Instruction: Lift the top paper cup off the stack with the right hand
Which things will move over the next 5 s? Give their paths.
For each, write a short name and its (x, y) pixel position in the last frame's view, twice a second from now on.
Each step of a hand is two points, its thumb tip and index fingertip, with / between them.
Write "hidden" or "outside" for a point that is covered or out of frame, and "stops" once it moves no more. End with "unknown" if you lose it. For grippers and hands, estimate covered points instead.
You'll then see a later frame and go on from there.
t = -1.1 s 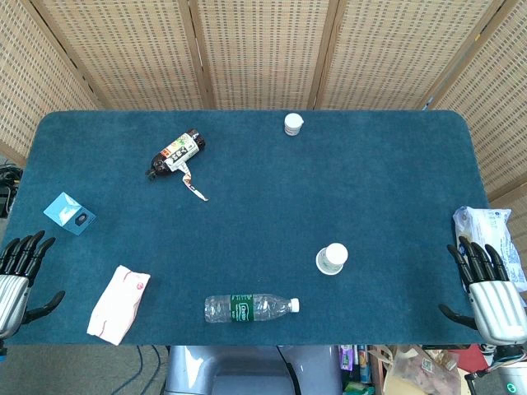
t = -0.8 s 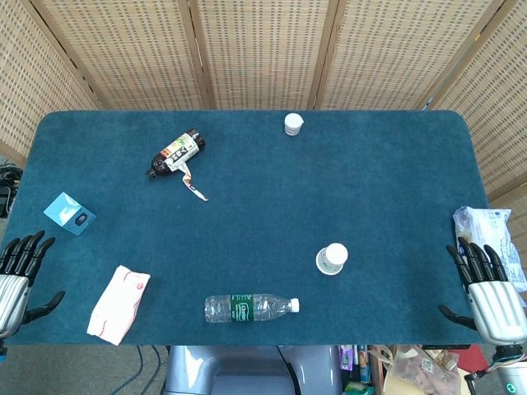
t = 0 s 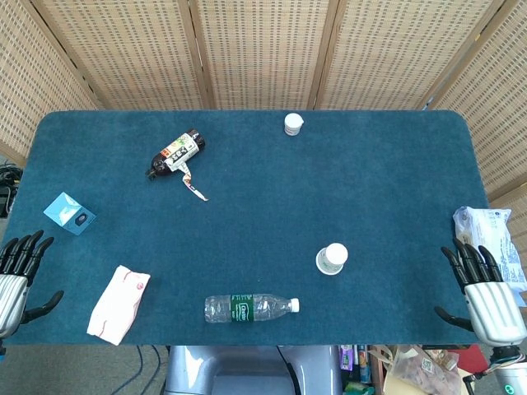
white paper cup: (332, 258) (332, 258) (332, 258) (332, 258) (332, 258) (332, 258) (332, 258) (332, 258) (332, 257) (334, 249) (344, 232)
right robot hand: (436, 309)/(442, 248) (404, 294)/(403, 235) (363, 285)/(345, 234) (335, 280)/(319, 237) (327, 275)/(311, 238) (333, 271)/(318, 236) (337, 269)/(323, 236) (337, 268)/(325, 236) (336, 266)/(325, 236) (339, 258)/(327, 229) (349, 241)/(336, 213)

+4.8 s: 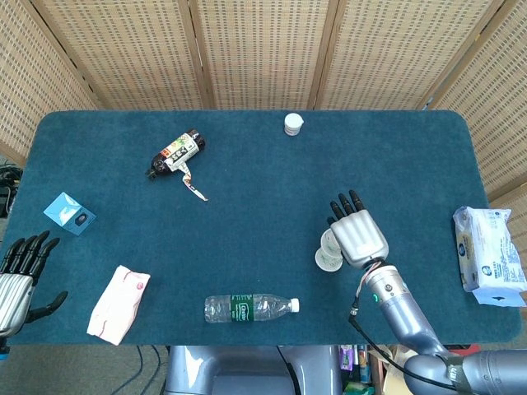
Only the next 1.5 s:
white paper cup: (338, 239) (355, 226) (374, 233) (371, 249)
right robot hand: (343, 248)/(329, 221) (360, 235)/(347, 206) (378, 242)/(370, 212) (376, 258)/(370, 227)

